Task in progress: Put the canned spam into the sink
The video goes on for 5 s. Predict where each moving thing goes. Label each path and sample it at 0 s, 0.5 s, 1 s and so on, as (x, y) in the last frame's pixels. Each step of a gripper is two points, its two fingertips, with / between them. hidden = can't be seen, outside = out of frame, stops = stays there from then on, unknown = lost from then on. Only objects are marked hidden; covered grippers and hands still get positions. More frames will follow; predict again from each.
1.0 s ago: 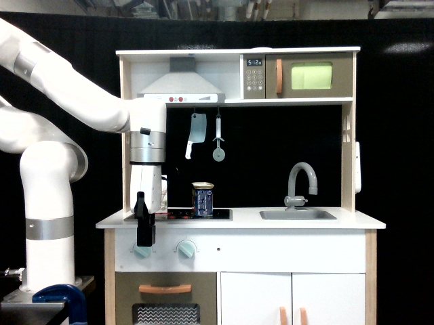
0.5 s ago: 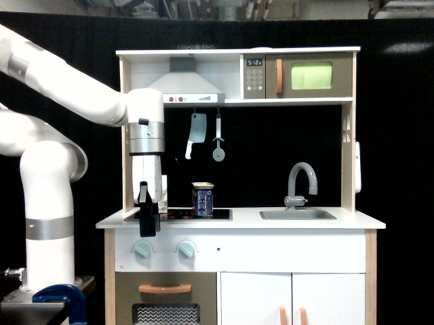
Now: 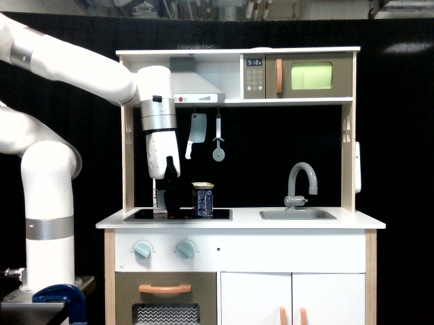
blue spam can: (203, 200) (203, 200) (203, 200) (203, 200) (203, 200) (204, 200) (204, 200) (204, 200) (227, 195) (253, 196) (278, 198)
robot gripper: (162, 208)/(173, 214) (187, 199)/(214, 202) (192, 194)/(218, 196) (189, 196)/(216, 197) (191, 196)/(216, 197) (192, 196)/(216, 197) (193, 196)/(216, 196) (194, 198)/(214, 198) (216, 193)/(238, 194) (243, 194)/(264, 195) (269, 194)/(291, 196)

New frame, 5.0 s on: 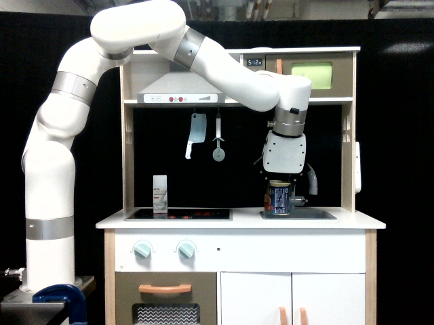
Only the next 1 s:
blue spam can: (278, 198) (281, 200) (281, 215)

